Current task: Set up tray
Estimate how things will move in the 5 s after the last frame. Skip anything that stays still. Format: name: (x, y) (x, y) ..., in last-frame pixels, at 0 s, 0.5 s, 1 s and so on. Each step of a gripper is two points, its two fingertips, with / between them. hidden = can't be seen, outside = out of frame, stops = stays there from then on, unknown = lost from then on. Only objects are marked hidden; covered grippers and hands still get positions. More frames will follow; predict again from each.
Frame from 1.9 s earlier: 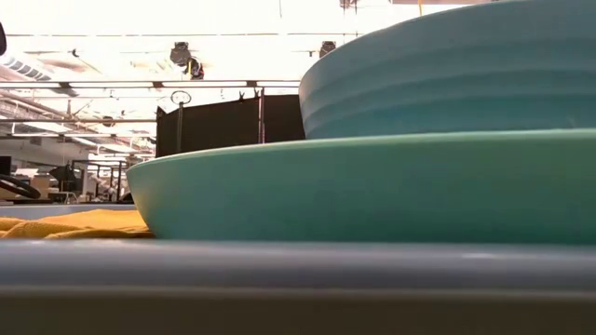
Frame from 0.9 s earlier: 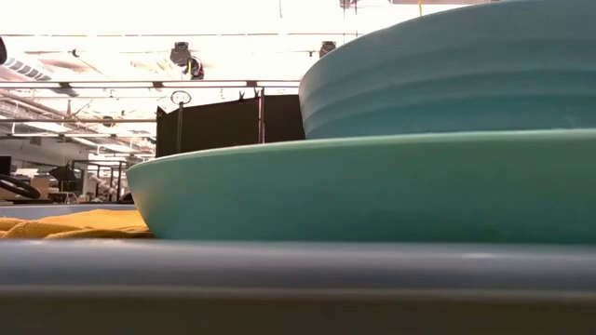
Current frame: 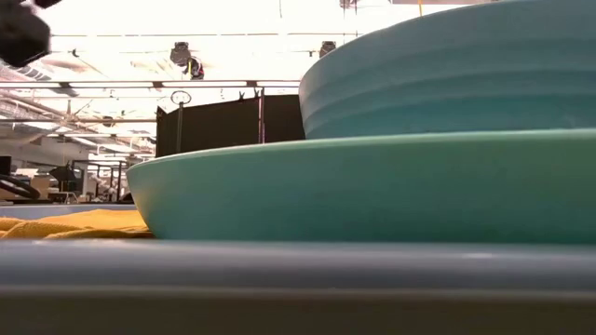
orange-handled fork: hidden (79, 156) (52, 168) (45, 185) (45, 203) (45, 217) stops
robot's left gripper: outside (106, 155)/(108, 154) (81, 176)/(84, 174) (34, 221)/(37, 220) (28, 223)/(33, 221) (0, 233)/(28, 223) (129, 166)/(153, 152) (251, 151)/(264, 139) (302, 171)/(312, 157) (304, 195)/(316, 185) (279, 216)/(293, 208)

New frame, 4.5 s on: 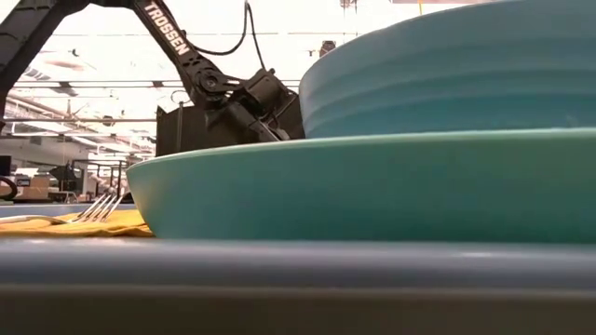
orange-handled spoon: hidden hidden hidden hidden hidden hidden hidden (231, 146) (162, 193) (121, 221) (121, 221)
robot's left gripper: (304, 195)/(316, 185) (279, 216)/(293, 208) (259, 226)/(275, 222) (242, 218)/(257, 216) (239, 194)/(252, 192) (249, 212)/(262, 211) (245, 212)/(246, 212) (234, 147)/(234, 146) (160, 95)/(160, 95) (107, 144)/(107, 144) (145, 190)/(159, 183)

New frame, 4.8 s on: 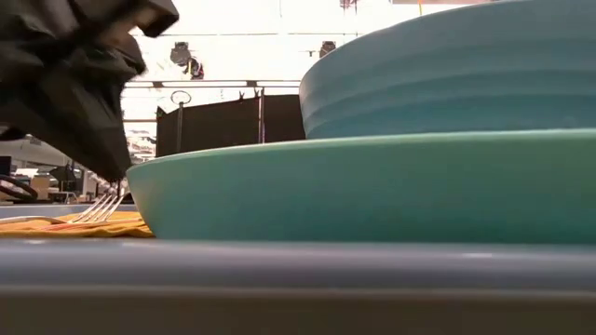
orange-handled fork: (45, 217) (45, 217) (45, 217) (48, 217) (60, 219) stops
orange-handled spoon: (121, 221) (121, 221) (121, 221) (118, 219) (103, 195) (151, 107) (173, 32) (175, 14) (175, 10) (180, 11) (187, 13)
robot's left gripper: (126, 179)/(133, 174) (141, 198)/(162, 188) (133, 204)/(155, 195) (134, 231)/(156, 223) (160, 198)/(162, 197) (208, 84)/(209, 82) (199, 16)/(199, 14) outside outside outside outside
robot's right gripper: (452, 99)/(448, 106) (452, 99)/(448, 106) (452, 99)/(448, 106) (452, 100)/(448, 107) (452, 100)/(448, 107) (452, 100)/(448, 107) (452, 100)/(448, 107) (451, 97)/(448, 104) (456, 47)/(453, 58) (435, 65)/(434, 76) (330, 16)/(329, 26)

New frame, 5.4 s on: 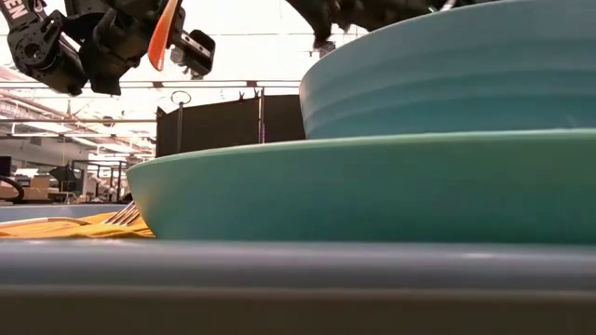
orange-handled spoon: (170, 7) (169, 5) (164, 4) (168, 2) (170, 1) (197, 15) (197, 30) hidden hidden hidden hidden
robot's left gripper: outside outside outside outside outside outside (214, 11)/(214, 11) (216, 13)/(216, 13) (222, 26)/(222, 26) (228, 39)/(228, 39) (245, 111)/(245, 110)
robot's right gripper: outside outside outside outside outside outside outside outside outside (279, 128)/(282, 132) (300, 142)/(302, 146)

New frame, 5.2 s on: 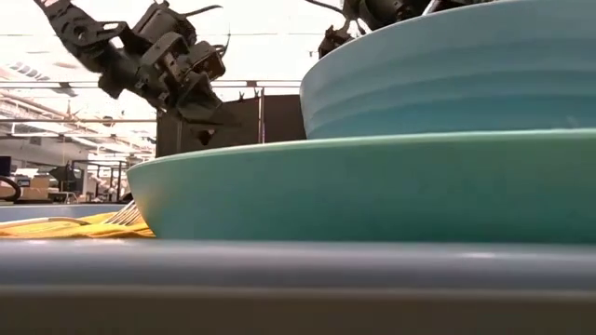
orange-handled fork: (60, 219) (60, 219) (60, 219) (60, 219) (60, 219) (65, 218) (75, 218) (84, 218) stops
orange-handled spoon: hidden hidden hidden hidden hidden hidden hidden (315, 147) (305, 120) (222, 120) (107, 123)
gray-blue tray: (298, 275) (298, 275) (298, 275) (298, 275) (298, 275) (298, 273) (298, 269) (298, 262) stops
green plate: (410, 190) (410, 190) (410, 190) (410, 190) (410, 190) (412, 191) (416, 192) (421, 195) stops
blue ribbed bowl: (489, 98) (489, 98) (489, 98) (489, 98) (489, 98) (485, 102) (475, 113) (462, 128) stops
yellow cloth napkin: (79, 226) (79, 226) (79, 226) (79, 226) (79, 226) (87, 225) (101, 223) (116, 221) stops
robot's left gripper: (243, 122)/(242, 121) (253, 145)/(249, 151) (295, 168)/(285, 179) (285, 203)/(269, 212) (297, 200)/(280, 210) (301, 213)/(285, 223) (293, 208)/(293, 209) (309, 157)/(308, 157) (314, 137)/(314, 138) (231, 130)/(232, 129) (126, 126)/(127, 125)
robot's right gripper: (307, 138)/(309, 143) (336, 107)/(336, 114) (359, 105)/(358, 113) (359, 105)/(358, 113) (358, 104)/(357, 112) (357, 101)/(356, 110) (356, 101)/(356, 110) (350, 89)/(350, 97) (353, 53)/(352, 62) (352, 49)/(351, 58) (350, 43)/(350, 52)

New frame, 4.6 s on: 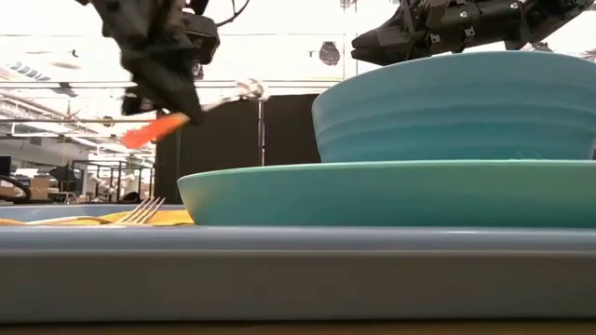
orange-handled fork: (84, 218) (84, 218) (84, 218) (86, 218) (99, 220) (111, 222) (114, 222) (114, 222) (103, 222) (90, 222) (79, 222)
orange-handled spoon: (194, 114) (86, 126) (42, 178) (47, 185) (55, 212) (60, 222) (61, 224) (61, 224) (46, 225) (27, 226) (11, 226)
gray-blue tray: (298, 262) (298, 262) (298, 262) (298, 262) (298, 262) (298, 262) (298, 262) (298, 262) (294, 264) (288, 265) (284, 266)
green plate: (421, 195) (421, 195) (421, 195) (421, 195) (421, 195) (421, 195) (421, 195) (421, 195) (412, 195) (400, 195) (391, 195)
blue ribbed bowl: (462, 128) (462, 128) (462, 128) (462, 128) (462, 128) (462, 128) (462, 128) (462, 128) (452, 128) (439, 126) (428, 126)
yellow cloth napkin: (116, 221) (116, 221) (116, 221) (116, 221) (121, 220) (127, 220) (128, 220) (128, 220) (115, 220) (99, 220) (86, 221)
robot's left gripper: (204, 124)/(204, 124) (117, 143)/(118, 142) (16, 197)/(17, 197) (19, 203)/(20, 203) (39, 237)/(47, 237) (93, 211)/(116, 208) (115, 189)/(127, 187) (166, 185)/(166, 185) (154, 214)/(154, 214) (125, 237)/(125, 237) (74, 219)/(74, 219)

